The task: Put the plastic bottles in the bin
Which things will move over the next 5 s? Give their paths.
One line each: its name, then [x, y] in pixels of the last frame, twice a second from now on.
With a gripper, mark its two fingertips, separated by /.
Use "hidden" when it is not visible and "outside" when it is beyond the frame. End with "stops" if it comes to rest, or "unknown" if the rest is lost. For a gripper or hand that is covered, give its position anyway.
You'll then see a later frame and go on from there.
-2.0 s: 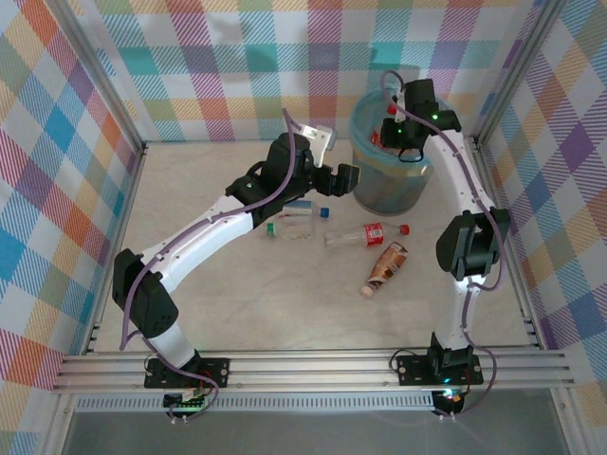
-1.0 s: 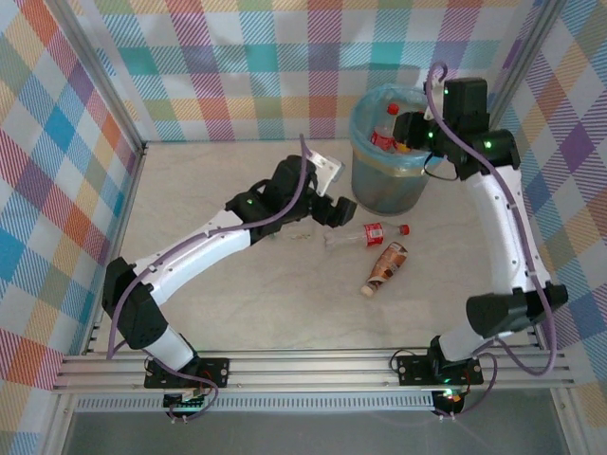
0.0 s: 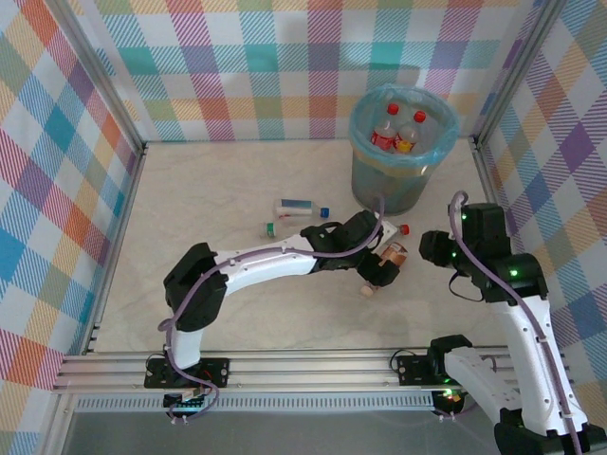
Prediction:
brown coffee bottle: [385, 268] [386, 269] [387, 270] [388, 270] [389, 269] [390, 268] [387, 231] [376, 204] [376, 205] [380, 192] hidden
robot's left gripper: [369, 251]/[392, 271] [374, 261]/[395, 279] [374, 270]/[390, 284] [375, 272]/[388, 284] [375, 271]/[389, 283] [378, 271]/[388, 281] [375, 235]/[386, 246] [364, 218]/[376, 230] [364, 219]/[376, 233] [356, 213]/[375, 235] [313, 192]/[342, 215]
robot's right gripper: [426, 241]/[442, 243] [424, 251]/[440, 256] [418, 249]/[433, 255] [419, 249]/[434, 255] [419, 249]/[434, 255] [420, 245]/[435, 251] [411, 208]/[430, 215] [389, 189]/[403, 197] [380, 187]/[392, 194] [379, 184]/[390, 189] [411, 103]/[432, 106]

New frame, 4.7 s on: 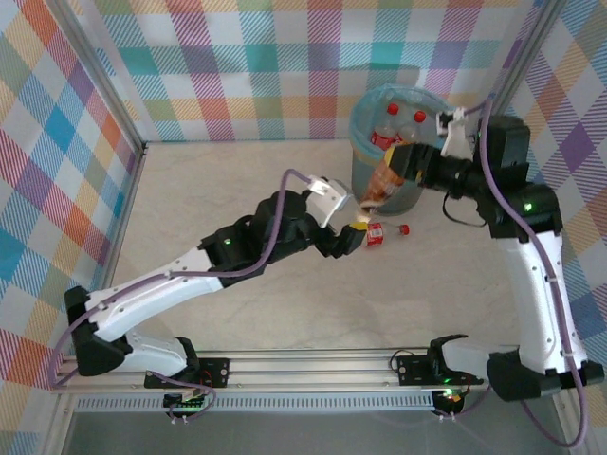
brown coffee bottle: [382, 184] hidden hidden hidden hidden hidden hidden [397, 155] stops
clear bottle with red label: [365, 235] [365, 235] [365, 235] [365, 235] [365, 235] [365, 235] [365, 235] [365, 235] [365, 234] [363, 233] [355, 222]
robot's left gripper: [338, 200]/[364, 225] [306, 193]/[337, 215] [301, 196]/[331, 216] [298, 196]/[328, 215] [295, 194]/[326, 213] [291, 196]/[321, 213] [316, 208]/[337, 230] [337, 214]/[352, 236] [337, 225]/[349, 246] [340, 231]/[348, 245] [331, 229]/[339, 244]
robot's right gripper: [389, 156]/[404, 160] [413, 100]/[435, 103] [397, 128]/[415, 130] [386, 138]/[406, 139] [384, 126]/[409, 130] [384, 136]/[402, 139] [393, 111]/[414, 115] [405, 173]/[430, 174] [400, 176]/[429, 174] [404, 172]/[434, 167] [411, 168]/[442, 164]

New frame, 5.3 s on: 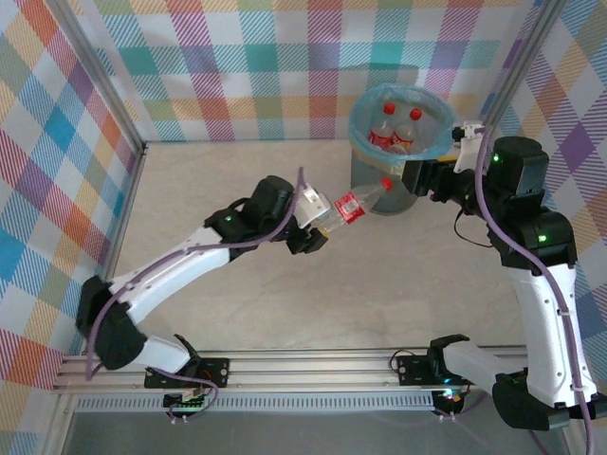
clear bottle with red label: [349, 208] [338, 189] [341, 193] [345, 200] [347, 198] [351, 189] [396, 92] [380, 107] [377, 122] [377, 128] [380, 132]
robot's left gripper: [317, 219]/[326, 236] [309, 208]/[320, 224] [313, 213]/[324, 230] [317, 220]/[327, 237] [318, 217]/[329, 235] [317, 205]/[335, 231] [286, 179]/[315, 211] [275, 180]/[306, 209] [270, 185]/[301, 212] [269, 188]/[300, 215] [269, 190]/[300, 215]
robot's right gripper: [406, 163]/[434, 160] [384, 164]/[403, 171] [376, 160]/[392, 168] [374, 160]/[387, 167] [375, 159]/[384, 164] [378, 157]/[382, 159] [433, 57]/[442, 58] [379, 66]/[387, 64] [372, 93]/[379, 92] [371, 101]/[378, 100] [386, 101]/[392, 102]

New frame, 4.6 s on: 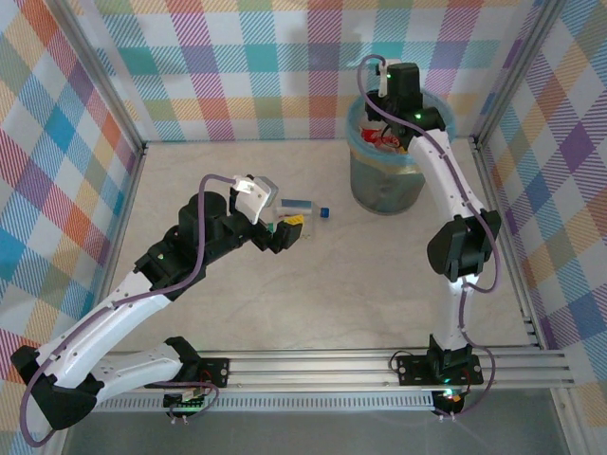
clear bottle with red label: [377, 129] [381, 133] [385, 137] [401, 150] [407, 155] stops
clear bottle with green cap: [291, 227] [291, 227] [291, 227] [291, 227] [291, 227] [291, 227] [291, 227] [292, 228] [294, 220] [295, 205] [296, 191]
bin with blue liner: [397, 149] [397, 149] [396, 149] [408, 158] [412, 161] stops
red-capped cola bottle: [381, 135] [380, 135] [380, 135] [394, 143] [399, 146] stops
red-capped bottle with yellow label: hidden hidden [402, 137] hidden [424, 152] [424, 152] hidden hidden hidden hidden hidden
robot's left gripper: [268, 189]/[300, 215] [269, 190]/[300, 215] [269, 191]/[300, 215] [265, 190]/[298, 212] [265, 190]/[298, 209] [268, 198]/[292, 214] [276, 214]/[289, 234] [273, 226]/[281, 243] [272, 235]/[278, 249] [270, 239]/[273, 247] [276, 206]/[281, 217]
robot's right gripper: [374, 101]/[381, 101] [390, 101]/[396, 102] [399, 110]/[418, 116] [398, 137]/[421, 147] [407, 127]/[433, 139] [408, 130]/[430, 139] [385, 159]/[406, 164] [382, 160]/[402, 165] [381, 159]/[402, 163] [384, 154]/[404, 158] [367, 158]/[387, 160]

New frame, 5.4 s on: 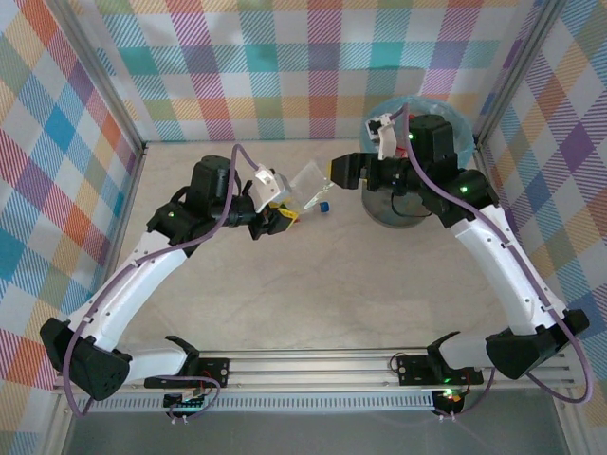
clear bottle with green cap: [304, 189] [308, 191] [308, 189] [309, 187] [311, 185] [357, 147] [393, 125] [396, 130] [395, 125] [395, 124] [392, 134]
robot's left gripper: [291, 203]/[296, 215] [295, 206]/[301, 218] [295, 205]/[301, 217] [297, 203]/[303, 215] [298, 200]/[304, 212] [292, 177]/[309, 204] [288, 173]/[307, 200] [288, 179]/[307, 205] [288, 179]/[307, 205] [289, 178]/[309, 201] [285, 176]/[307, 197]
robot's right gripper: [327, 169]/[348, 168] [321, 168]/[342, 166] [318, 166]/[339, 162] [312, 173]/[331, 166] [317, 176]/[329, 172] [354, 139]/[373, 135] [412, 115]/[437, 112] [397, 132]/[425, 125] [392, 132]/[425, 126] [390, 106]/[416, 106] [390, 90]/[412, 98]

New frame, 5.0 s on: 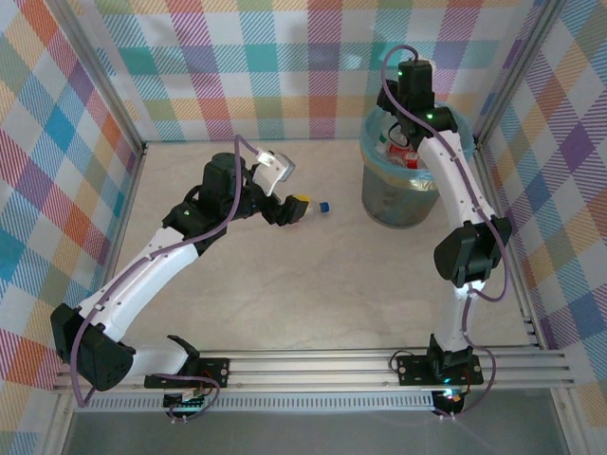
clear bottle with blue cap: [301, 211] [301, 211] [301, 211] [301, 211] [301, 211] [302, 212] [305, 196] [309, 169] [321, 167] [347, 147] [370, 141]
robot's left gripper: [285, 176]/[307, 198] [283, 173]/[306, 193] [270, 168]/[295, 183] [279, 181]/[298, 198] [284, 202]/[297, 220] [283, 212]/[295, 227] [283, 216]/[292, 226] [287, 186]/[297, 197] [308, 175]/[317, 190] [299, 159]/[318, 183] [272, 157]/[297, 181]
robot's right gripper: [390, 90]/[412, 98] [397, 110]/[410, 115] [391, 111]/[411, 120] [379, 119]/[400, 127] [351, 153]/[373, 155] [351, 153]/[374, 154] [353, 155]/[376, 155] [351, 151]/[376, 152] [338, 144]/[355, 148] [356, 131]/[363, 132] [403, 81]/[414, 80]

